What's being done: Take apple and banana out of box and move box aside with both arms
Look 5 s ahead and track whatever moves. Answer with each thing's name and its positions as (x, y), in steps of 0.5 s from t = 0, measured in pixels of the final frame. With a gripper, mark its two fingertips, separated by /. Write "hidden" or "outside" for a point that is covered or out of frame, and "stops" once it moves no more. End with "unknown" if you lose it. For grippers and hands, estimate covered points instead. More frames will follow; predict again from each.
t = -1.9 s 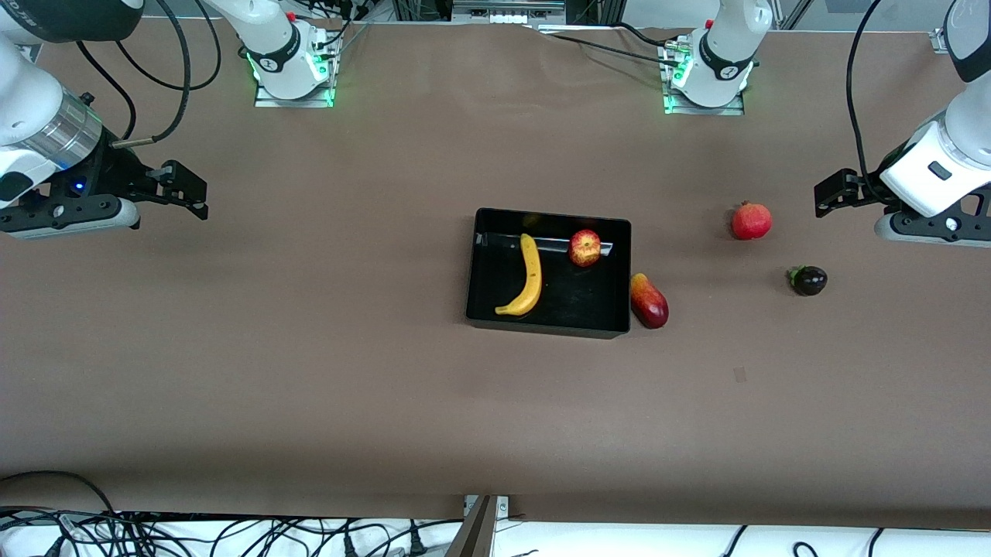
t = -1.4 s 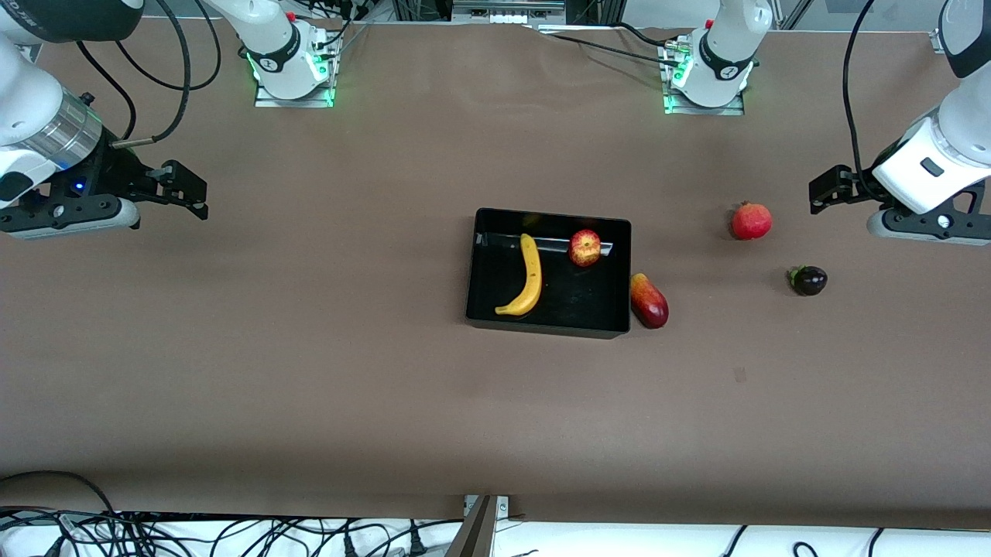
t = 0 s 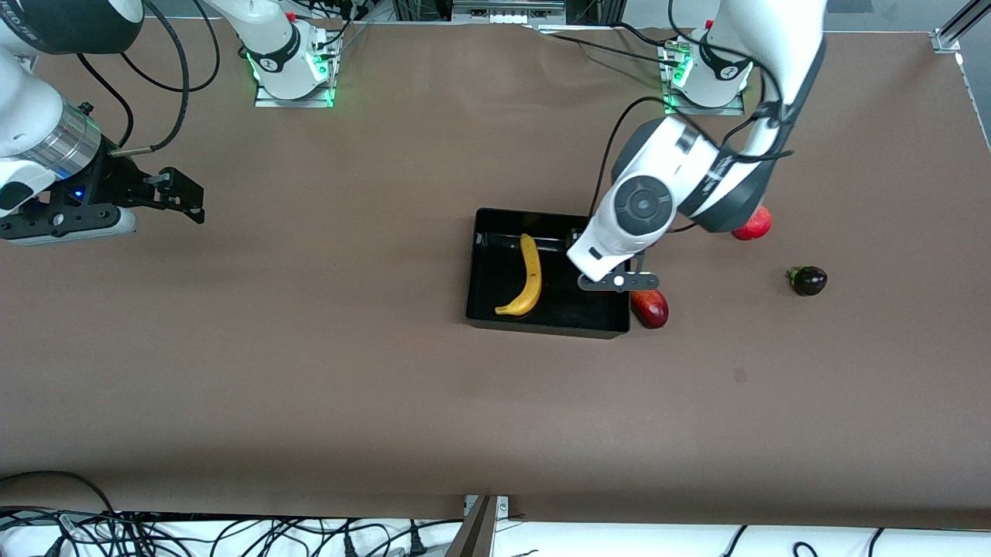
red-yellow apple: hidden (584, 248) (586, 249) (600, 251) (689, 245) (693, 239) (691, 238) (691, 238) hidden hidden (691, 238)
robot's left gripper: (581, 245)/(627, 245) (568, 252)/(610, 252) (564, 250)/(599, 250) (577, 250)/(608, 247) (677, 249)/(712, 251) (681, 247)/(711, 253) (672, 238)/(712, 246) (679, 242)/(723, 250) (623, 243)/(669, 252) (571, 250)/(617, 255) (542, 255)/(587, 259)

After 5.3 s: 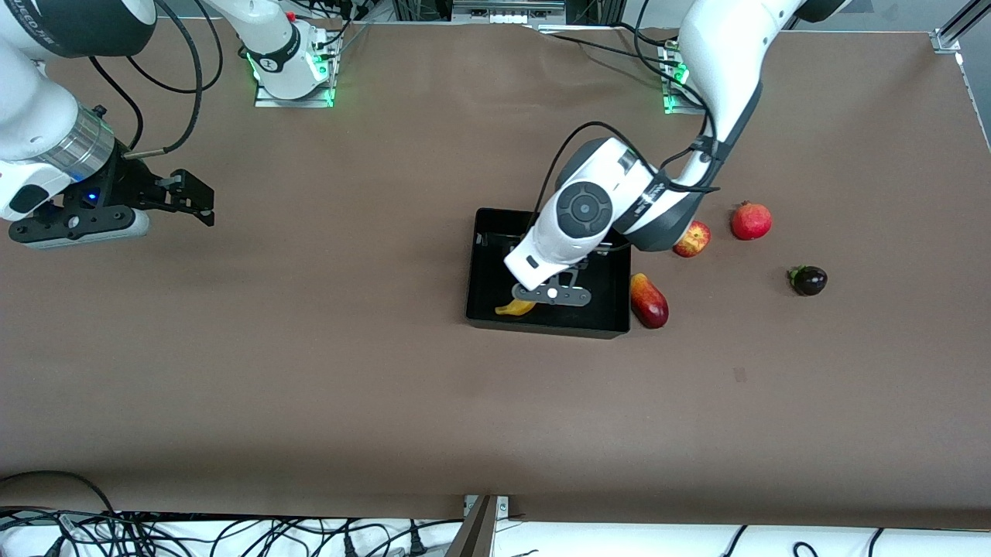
yellow banana: (526, 278) (526, 278) (525, 278) (514, 280) (541, 291) (654, 316) (697, 317) (736, 319) stops
robot's left gripper: (517, 262)/(561, 266) (504, 252)/(544, 258) (507, 255)/(543, 261) (518, 260)/(533, 262) (542, 265)/(559, 266) (666, 293)/(685, 291) (740, 309)/(757, 310) (743, 304)/(768, 306) (759, 288)/(814, 295) (793, 236)/(854, 238) (818, 208)/(880, 205)
robot's right gripper: (147, 230)/(209, 221) (145, 230)/(207, 222) (165, 228)/(226, 216) (167, 222)/(229, 211) (169, 223)/(230, 211) (172, 222)/(233, 210) (169, 222)/(231, 210) (169, 222)/(231, 210) (164, 221)/(227, 209) (157, 201)/(220, 189) (148, 201)/(211, 190)

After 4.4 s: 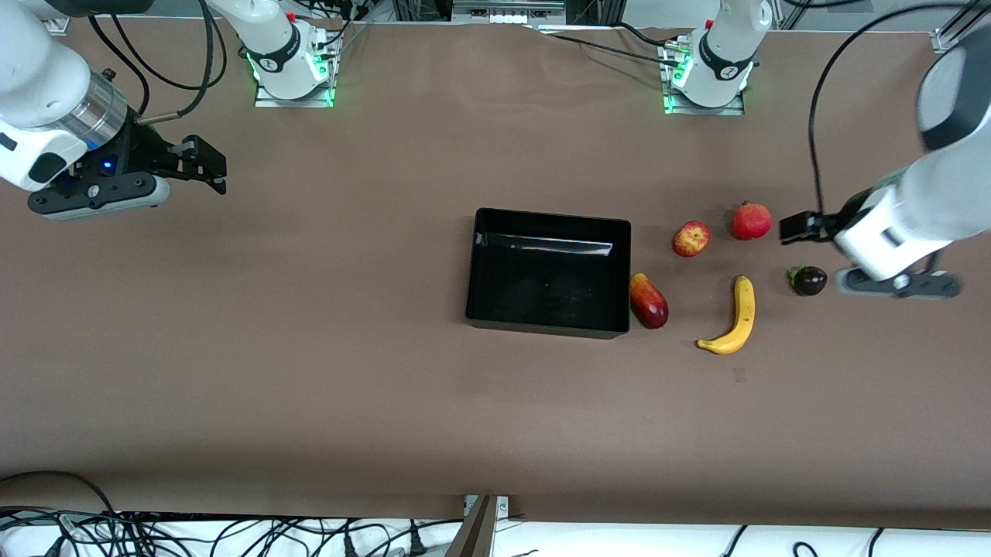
black box: (550, 272) (550, 272) (550, 272) (550, 272) (550, 272) (550, 272) (550, 272) (550, 272) (550, 272) (547, 273) (522, 279)
robot's left gripper: (785, 239)/(846, 243) (817, 207)/(878, 204) (806, 207)/(870, 206) (808, 208)/(872, 206) (805, 207)/(869, 206) (803, 207)/(867, 206) stops
robot's right gripper: (158, 202)/(221, 190) (148, 201)/(211, 190) (148, 201)/(211, 190) (148, 201)/(211, 190) (148, 201)/(211, 191) (148, 203)/(211, 192) (172, 209)/(234, 197) (326, 229)/(378, 216) (450, 238)/(494, 237) (466, 256)/(489, 256) (455, 269)/(456, 269)

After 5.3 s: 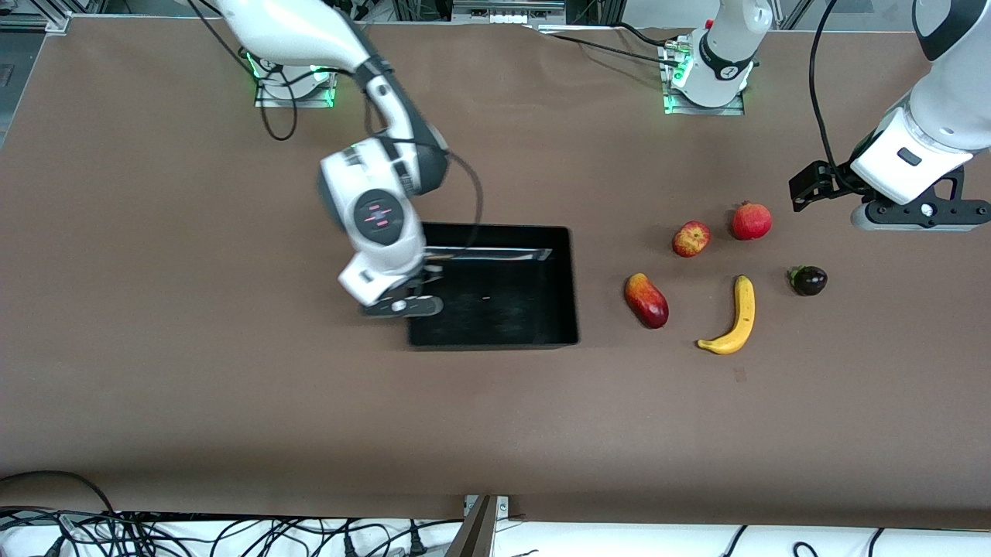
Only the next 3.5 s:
black box: (492, 286) (377, 288) (310, 273) (302, 269) stops
robot's right gripper: (407, 282)/(410, 282) (292, 289)/(294, 289) (225, 276)/(227, 276) (229, 271)/(231, 271) (207, 276)/(236, 274) (151, 247)/(203, 236) (104, 185)/(161, 171) (89, 179)/(151, 168)

